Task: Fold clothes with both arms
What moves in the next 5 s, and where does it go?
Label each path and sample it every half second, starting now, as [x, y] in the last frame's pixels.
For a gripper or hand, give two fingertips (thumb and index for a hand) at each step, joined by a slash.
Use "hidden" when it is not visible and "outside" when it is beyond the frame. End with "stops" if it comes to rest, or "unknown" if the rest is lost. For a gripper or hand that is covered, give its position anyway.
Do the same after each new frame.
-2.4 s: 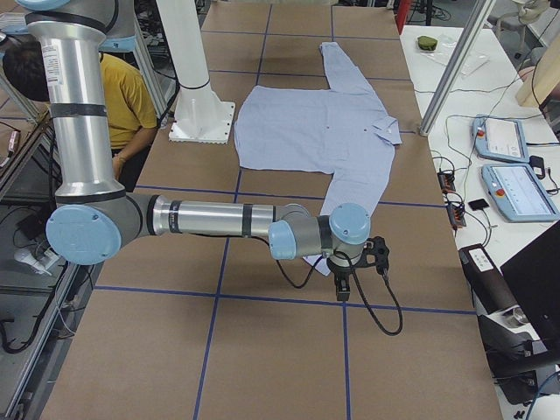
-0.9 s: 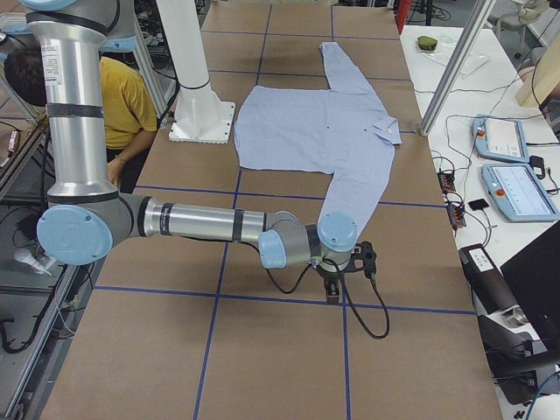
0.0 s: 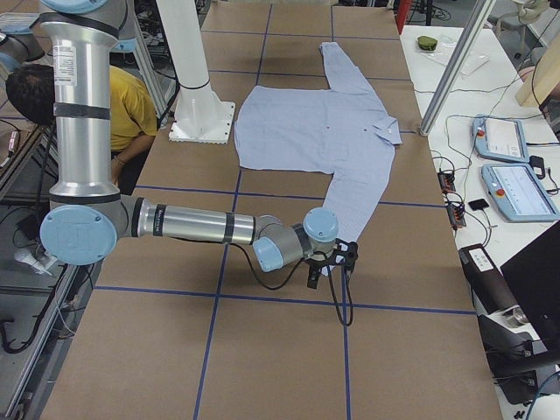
light blue shirt: [324, 140] [324, 140] [324, 140] [324, 140] [324, 140] [323, 138] [322, 134] [321, 129] [320, 127] stops
hand on the left: outside outside outside outside outside outside outside [110, 197]/[109, 207] [109, 195]/[107, 204] [107, 192]/[104, 201] [103, 188]/[100, 198]
robot's right gripper: [320, 254]/[314, 279] [321, 241]/[310, 261] [320, 243]/[309, 262] [317, 248]/[307, 264] [313, 255]/[311, 257] [318, 232]/[318, 232] [335, 169]/[335, 169] [339, 119]/[339, 119] [342, 95]/[342, 95] [340, 91]/[340, 91] [341, 79]/[335, 88]

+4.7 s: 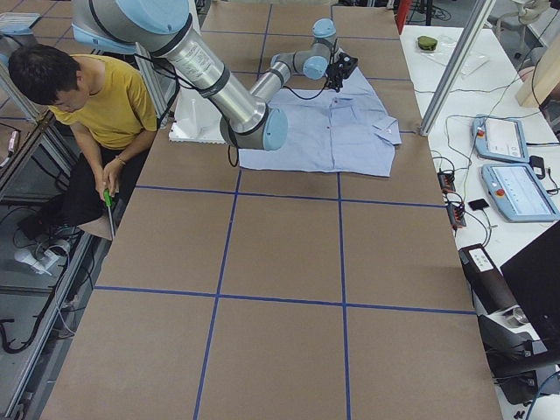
green-handled metal rod: [109, 211] [103, 214] [101, 203] [100, 190] [97, 184] [94, 182] [96, 182] [99, 181] [100, 181] [99, 183] [99, 186]
hand on the left: [106, 191]/[103, 200] [101, 186]/[97, 196] [95, 173]/[90, 181] [88, 158]/[83, 165] [83, 150]/[77, 157] [78, 146]/[73, 154] [81, 146]/[76, 155] [85, 146]/[81, 156] [86, 146]/[81, 156] [85, 147]/[80, 157] [83, 157]/[78, 167]
hand on the right: [104, 180]/[110, 194] [103, 181]/[107, 193] [94, 165]/[95, 175] [85, 145]/[80, 155] [77, 135]/[71, 143] [71, 131]/[65, 139] [75, 130]/[72, 139] [82, 130]/[79, 140] [81, 128]/[77, 136] [77, 130]/[71, 138] [79, 136]/[74, 144]
robot's left gripper: outside [330, 0]/[327, 7] [328, 19]/[329, 24] [328, 30]/[331, 35] [327, 37]/[329, 41] [325, 41]/[326, 43] [324, 43]/[325, 45] [325, 44]/[325, 44] [340, 45]/[340, 45] [344, 72]/[344, 72] [340, 109]/[340, 109]
robot's right gripper: [340, 89]/[339, 90] [342, 73]/[332, 85] [346, 90]/[334, 106] [348, 99]/[336, 116] [349, 100]/[337, 117] [349, 101]/[337, 117] [348, 101]/[336, 117] [349, 99]/[337, 116] [353, 107]/[340, 124] [354, 127]/[342, 146] [353, 141]/[342, 159]

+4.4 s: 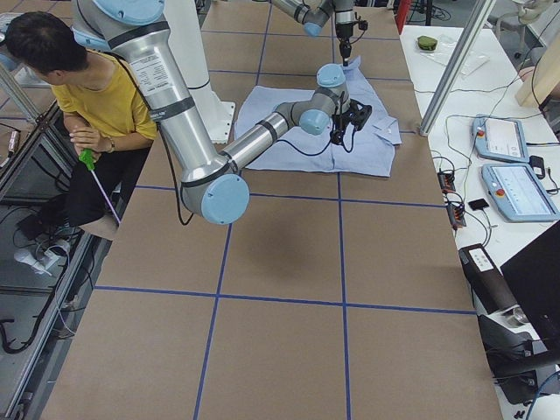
green-handled metal rod: [99, 183] [99, 186] [98, 188] [98, 191] [98, 194] [99, 197] stops
hand on the left: [85, 145]/[80, 155] [83, 156]/[78, 165] [82, 166]/[76, 175] [80, 176]/[74, 185] [80, 178]/[73, 187] [80, 178]/[73, 187] [81, 176]/[75, 184] [81, 174]/[76, 182] [82, 172]/[78, 179] stops
hand on the right: [77, 129]/[71, 136] [79, 135]/[74, 143] [81, 141]/[76, 149] [83, 147]/[79, 156] [83, 149]/[80, 158] [82, 150]/[80, 159] stops
robot's left gripper: [346, 65]/[346, 65] [340, 104]/[340, 104] [333, 123]/[333, 123] [324, 131]/[324, 132] [321, 132]/[323, 133] [314, 120]/[320, 121] [308, 101]/[311, 102] [310, 94]/[311, 96] stops
robot's right gripper: [354, 125]/[342, 143] [353, 138]/[342, 157] [352, 145]/[342, 163] [351, 148]/[341, 166] [350, 151]/[339, 169] [337, 146]/[327, 163] [295, 139]/[284, 155] [267, 144]/[253, 158] [254, 154]/[239, 168] [251, 157]/[237, 171] [251, 158]/[238, 170]

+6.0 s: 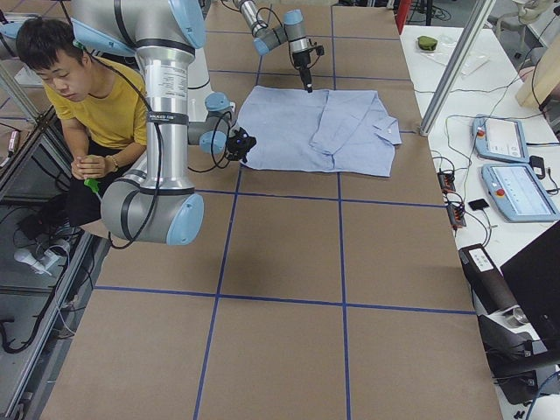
hand on the left: [86, 171]/[83, 179] [83, 180]/[85, 188] [84, 183]/[86, 192] [86, 186]/[86, 195] [88, 188]/[87, 198] [88, 189]/[87, 199] [88, 188]/[87, 199] [86, 190]/[82, 200] [83, 192]/[78, 201] stops
hand on the right: [84, 157]/[76, 164] [81, 157]/[80, 167] [83, 156]/[80, 166] [87, 156]/[80, 164] [90, 155]/[80, 162] [92, 154]/[84, 161] [95, 153]/[89, 161] stops
robot's left gripper: [308, 92]/[310, 94] [296, 85]/[299, 87] [275, 85]/[279, 90] [266, 80]/[270, 86] [260, 82]/[264, 89] [259, 84]/[262, 90] [257, 86]/[260, 91] [256, 87]/[258, 91] [256, 87]/[258, 89] [257, 87]/[257, 87] [254, 82]/[254, 82]

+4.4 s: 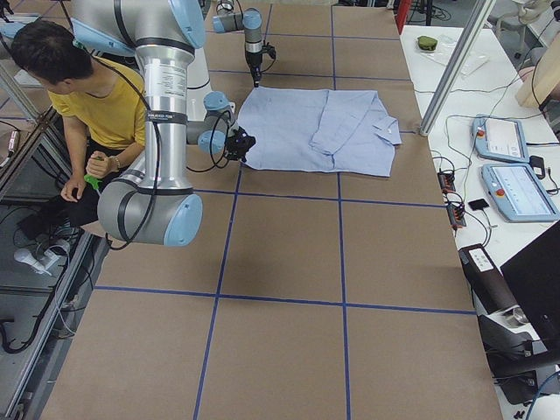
light blue shirt: [316, 131] [317, 130] [318, 128] [324, 127] [331, 126] [336, 126] [340, 127] [343, 128] [346, 129] [349, 130] [352, 130]
hand on the left: [80, 193]/[74, 202] [81, 194]/[75, 203] [81, 194]/[75, 203] [82, 195]/[76, 203] [82, 195]/[76, 204] [82, 195]/[76, 204] [82, 196]/[76, 204] [83, 196]/[76, 204] [85, 198]/[77, 207] [88, 200]/[77, 210] [91, 201]/[78, 213]
robot's left gripper: [257, 88]/[257, 88] [255, 84]/[255, 84] [255, 72]/[255, 72] [275, 64]/[275, 64] [291, 54]/[291, 54] [296, 46]/[296, 46] [299, 45]/[299, 45] [316, 54]/[316, 54] [336, 64]/[336, 64] [351, 73]/[351, 73] [362, 77]/[362, 77]
robot's right gripper: [245, 161]/[245, 162] [245, 160]/[245, 160] [253, 149]/[253, 149] [276, 139]/[276, 139] [293, 132]/[293, 132] [303, 127]/[303, 127] [311, 125]/[311, 125] [326, 129]/[326, 130] [348, 138]/[348, 139] [362, 149]/[362, 149] [369, 155]/[369, 155]

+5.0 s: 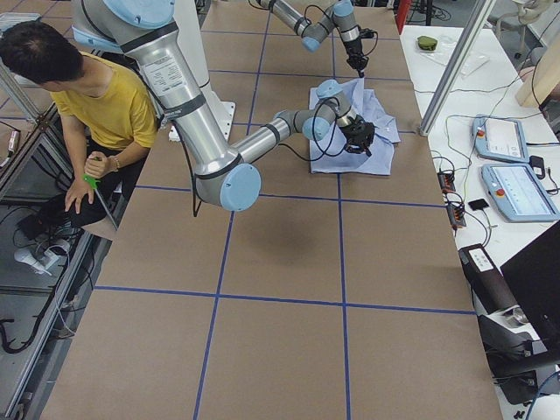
hand on the right: [90, 155]/[86, 164] [90, 154]/[85, 163] [89, 153]/[84, 162] [86, 152]/[82, 161] [85, 151]/[81, 160] [85, 150]/[82, 159] [86, 150]/[82, 159] [86, 151]/[83, 160] [86, 151]/[82, 160] [83, 151]/[80, 160] [75, 152]/[72, 160]
robot's left gripper: [361, 77]/[362, 77] [368, 81]/[368, 81] [371, 83]/[372, 83] [370, 82]/[374, 83] [370, 77]/[374, 78] [364, 72]/[368, 73] stops
robot's right gripper: [369, 155]/[369, 155] [372, 163]/[372, 163] [380, 166]/[380, 166] [383, 168]/[383, 169] [392, 156]/[380, 167] [369, 141]/[352, 157] [336, 148]/[320, 163] [332, 155]/[316, 169] [330, 158]/[314, 171] [328, 159]/[313, 171] [325, 163]/[316, 170]

